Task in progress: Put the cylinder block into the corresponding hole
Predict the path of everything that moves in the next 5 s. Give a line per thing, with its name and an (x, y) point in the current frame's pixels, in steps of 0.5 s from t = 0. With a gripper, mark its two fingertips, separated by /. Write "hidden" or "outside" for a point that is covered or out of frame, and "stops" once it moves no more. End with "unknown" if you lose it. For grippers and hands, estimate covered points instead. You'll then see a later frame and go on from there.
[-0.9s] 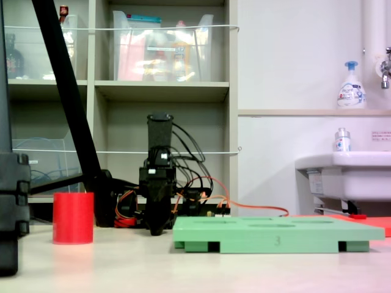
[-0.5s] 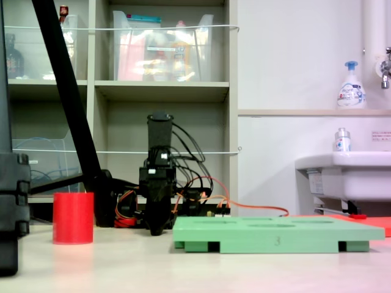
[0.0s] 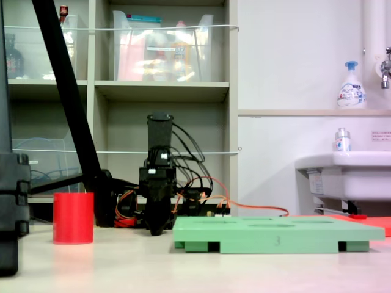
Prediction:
black robot gripper: (154, 234)/(158, 234) (132, 186)/(137, 187) (103, 182)/(110, 184) (77, 182)/(99, 186) (60, 190)/(100, 197) (51, 201)/(89, 207) (55, 206)/(87, 211) (66, 209)/(89, 214) (56, 204)/(81, 208) (52, 203)/(79, 205) (57, 197)/(87, 199)

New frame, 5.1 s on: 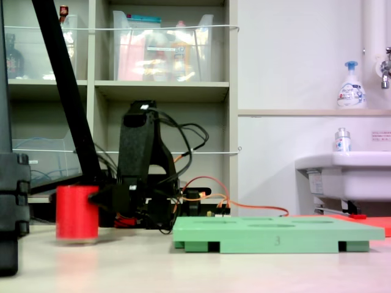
red cylinder block: (77, 212) (154, 139) (211, 157) (267, 176) (304, 191) (312, 202) (313, 214) stops
black robot gripper: (58, 195)/(89, 198) (127, 129)/(176, 128) (191, 146)/(232, 146) (254, 163)/(289, 164) (296, 178)/(326, 179) (305, 189)/(334, 192) (291, 205)/(326, 199) (262, 144)/(271, 141) (173, 130)/(178, 130) (152, 200)/(157, 200) (152, 234)/(156, 234)

